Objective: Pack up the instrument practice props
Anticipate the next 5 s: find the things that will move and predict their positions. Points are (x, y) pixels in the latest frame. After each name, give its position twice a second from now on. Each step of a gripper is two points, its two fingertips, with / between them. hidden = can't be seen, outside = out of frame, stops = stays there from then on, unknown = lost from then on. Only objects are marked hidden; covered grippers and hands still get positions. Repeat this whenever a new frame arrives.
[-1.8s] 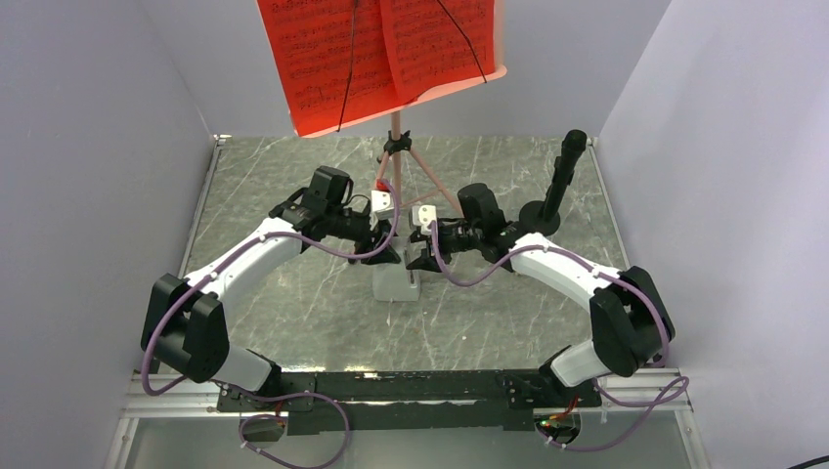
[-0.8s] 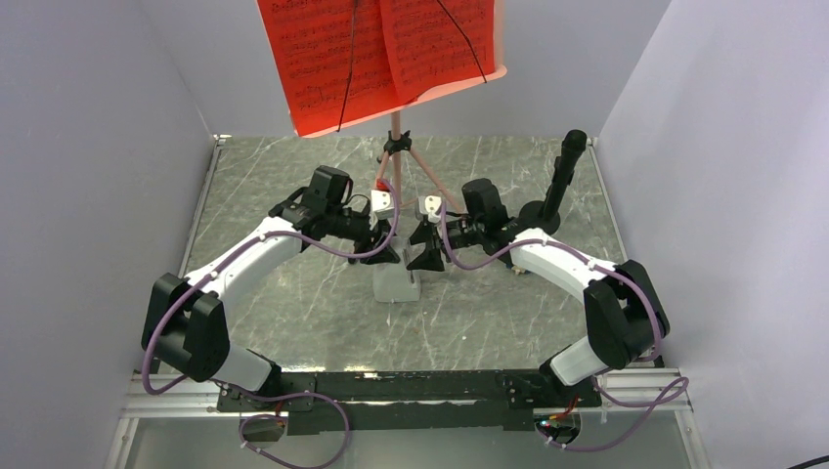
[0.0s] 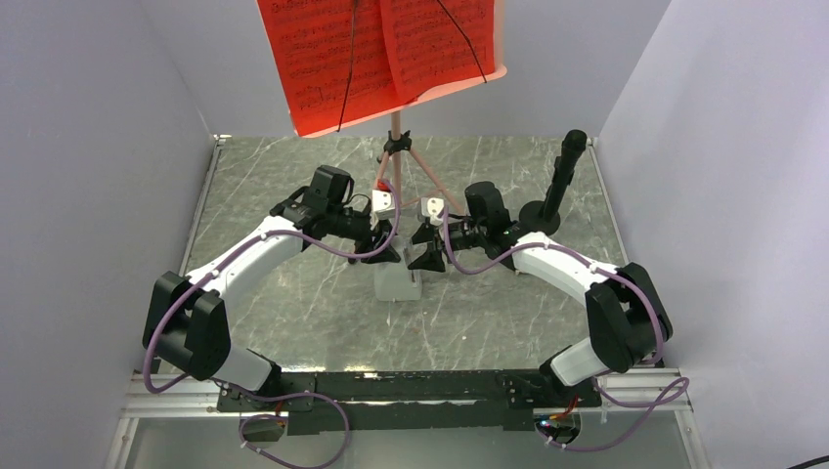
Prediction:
robot's left gripper: (399, 242)/(400, 259) (400, 240)/(401, 258) (400, 240)/(401, 258) (400, 240)/(401, 258) (400, 240)/(401, 258) (401, 240)/(402, 258) (400, 240)/(401, 257) (381, 227)/(387, 261) (361, 242)/(373, 274) (366, 244)/(380, 276) (369, 246)/(384, 278)
robot's right gripper: (408, 265)/(407, 245) (411, 266)/(410, 246) (412, 257)/(412, 237) (412, 259)/(412, 239) (410, 262)/(409, 242) (406, 263)/(405, 243) (406, 262)/(404, 243) (408, 278)/(405, 243) (421, 258)/(417, 220) (431, 249)/(414, 212) (413, 247)/(390, 216)

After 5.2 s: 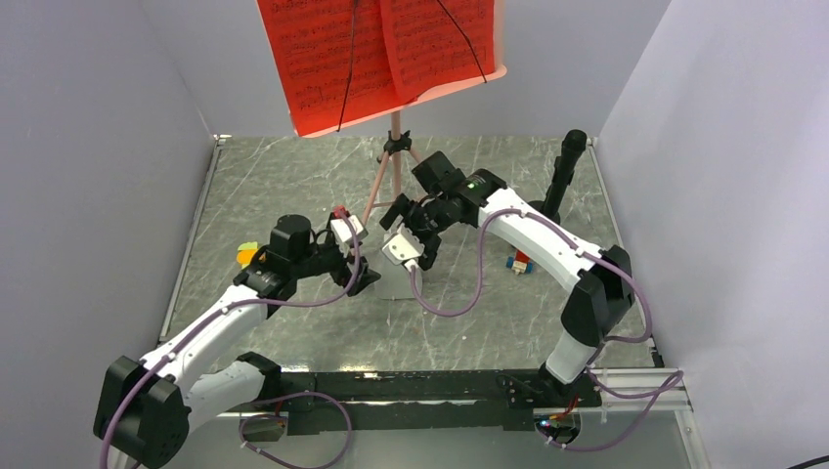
white metronome: (399, 269) (395, 273) (394, 276) (400, 276) (411, 275) (410, 276) (409, 277) (412, 276) (421, 275) stops
robot's left gripper: (362, 244)/(380, 275) (351, 252)/(371, 282) (349, 246)/(371, 273) (351, 246)/(373, 272) (363, 253)/(379, 282) (359, 256)/(375, 285) (354, 257)/(370, 286) (362, 262)/(373, 293) (385, 265)/(390, 299) (395, 257)/(400, 291) (396, 260)/(401, 290)
robot's right gripper: (407, 250)/(382, 225) (406, 258)/(382, 240) (404, 262)/(387, 248) (411, 263)/(400, 248) (434, 256)/(431, 241) (411, 265)/(409, 244) (400, 269)/(400, 248) (415, 253)/(415, 240) (447, 263)/(448, 249) stops

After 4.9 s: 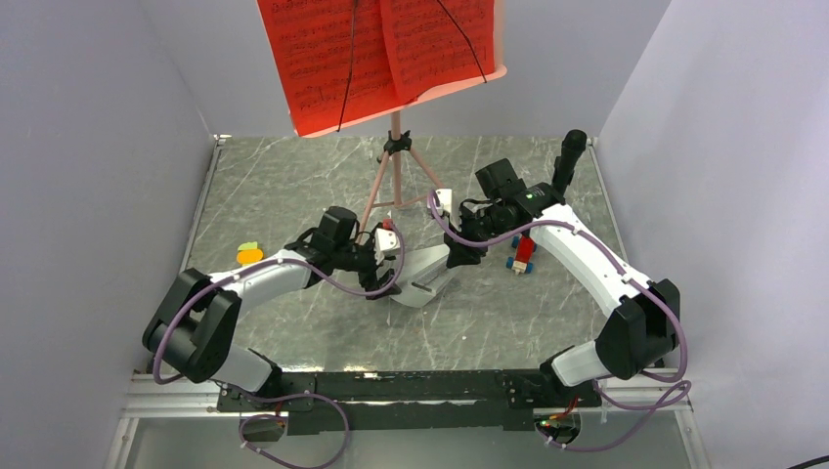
white metronome: (421, 275) (421, 274) (421, 274) (422, 273) (410, 286) (407, 289) (408, 289) (490, 284) (527, 297) (577, 275) (589, 266)
robot's left gripper: (396, 260)/(401, 291) (396, 268)/(400, 295) (396, 273)/(400, 290) (392, 263)/(402, 293) (371, 241)/(389, 269) (351, 234)/(372, 259) (351, 236)/(372, 260) (356, 237)/(376, 261) stops
robot's right gripper: (447, 263)/(448, 248) (447, 263)/(448, 248) (446, 261)/(447, 247) (446, 260)/(447, 246) (424, 271)/(422, 256) (415, 280)/(411, 258) (416, 280)/(412, 260) (480, 276)/(477, 256) (555, 289)/(555, 269) (596, 268)/(597, 249) (609, 260)/(609, 235)

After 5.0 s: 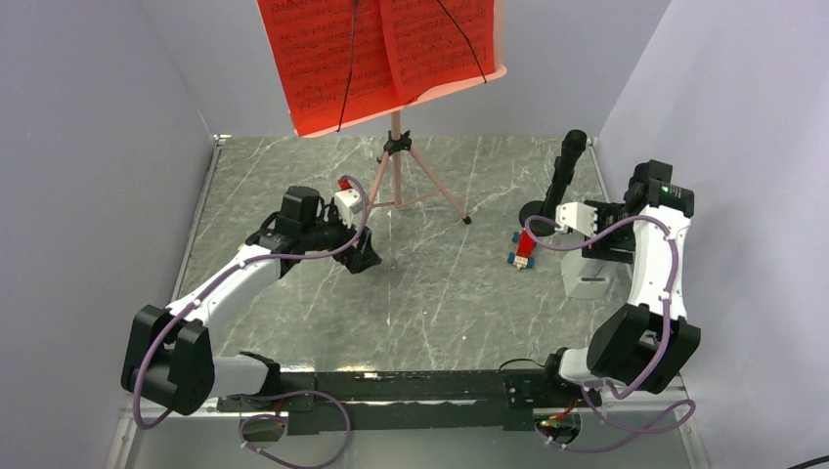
pink tripod music stand: (390, 88) (390, 88) (390, 88) (390, 88) (390, 88) (390, 88) (386, 88) (392, 100) (418, 114) (431, 119) (435, 119)
red sheet music page: (329, 52) (329, 52) (329, 52) (329, 52) (329, 52) (329, 52) (324, 52) (320, 65) (339, 82) (353, 89) (359, 88)
red sheet music page: (439, 36) (439, 36) (439, 36) (439, 36) (439, 36) (439, 36) (435, 36) (447, 54) (481, 77) (498, 83) (503, 82)
robot's left gripper: (361, 238)/(381, 260) (356, 232)/(379, 250) (335, 211)/(363, 232) (327, 221)/(355, 240) (367, 193)/(380, 202) (376, 188)/(384, 193) (379, 194)/(380, 195) (377, 216)/(378, 217) (392, 243)/(392, 245) (398, 251)/(399, 256) (368, 239)/(382, 259)
robot's right gripper: (609, 259)/(610, 229) (605, 226)/(620, 184) (517, 188)/(541, 148) (457, 212)/(469, 181) (425, 184)/(436, 165) (417, 182)/(425, 169) (414, 183)/(415, 180) (422, 213)/(423, 210) (441, 246)/(443, 243) (451, 256)/(453, 251) (472, 285)/(481, 246)

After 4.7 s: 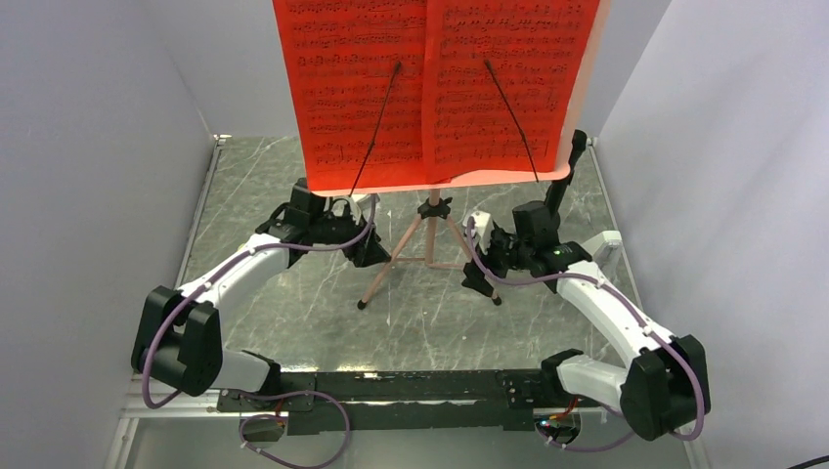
red sheet music page: (359, 88) (359, 88) (359, 88) (359, 88) (359, 88) (359, 88) (354, 86) (348, 87) (342, 88) (336, 89) (296, 84)
robot's left gripper: (381, 241)/(390, 258) (337, 229)/(359, 250) (264, 223)/(297, 221) (185, 105)/(225, 105) (230, 61)/(251, 94) (268, 80)/(287, 121) (277, 70)/(297, 108) (292, 69)/(311, 105) (273, 67)/(291, 91) (265, 86)/(279, 107) (279, 107)/(279, 107)
robot's right gripper: (462, 283)/(475, 249) (481, 284)/(490, 241) (476, 241)/(481, 187) (432, 190)/(431, 128) (397, 187)/(408, 128) (379, 192)/(392, 137) (361, 172)/(376, 117) (352, 177)/(362, 122) (352, 183)/(358, 127) stops

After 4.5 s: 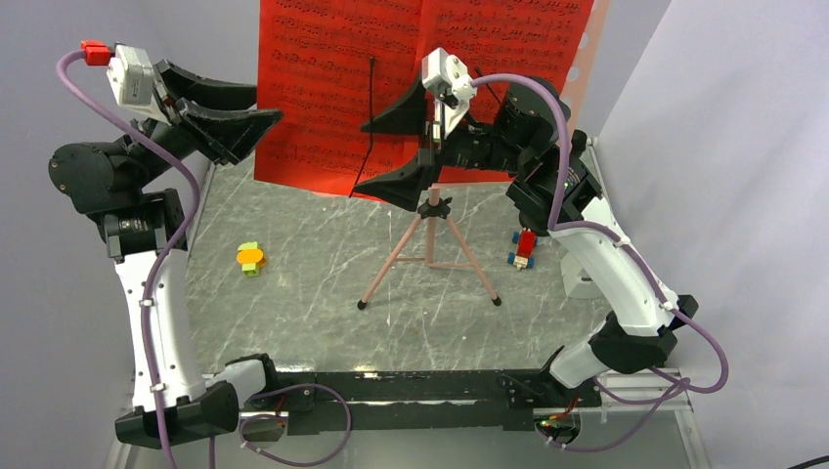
red sheet music page: (335, 89) (292, 83) (249, 77) (206, 71) (172, 55) (276, 138) (283, 168) (280, 187) (269, 190) (259, 194) (258, 194)
robot's left gripper: (266, 88)/(280, 109) (279, 106)/(279, 106) (215, 58)/(215, 58) (154, 23)/(154, 23) outside (260, 140)/(260, 140) (273, 165)/(273, 165) (256, 181)/(256, 181) (233, 186)/(233, 186) (228, 194)/(229, 194) (218, 194)/(234, 196)
robot's right gripper: (353, 184)/(359, 128) (353, 185)/(359, 128) (355, 187)/(360, 130) (372, 184)/(384, 123) (409, 198)/(423, 128) (483, 291)/(495, 228) (474, 283)/(488, 232) (480, 270)/(500, 221) stops

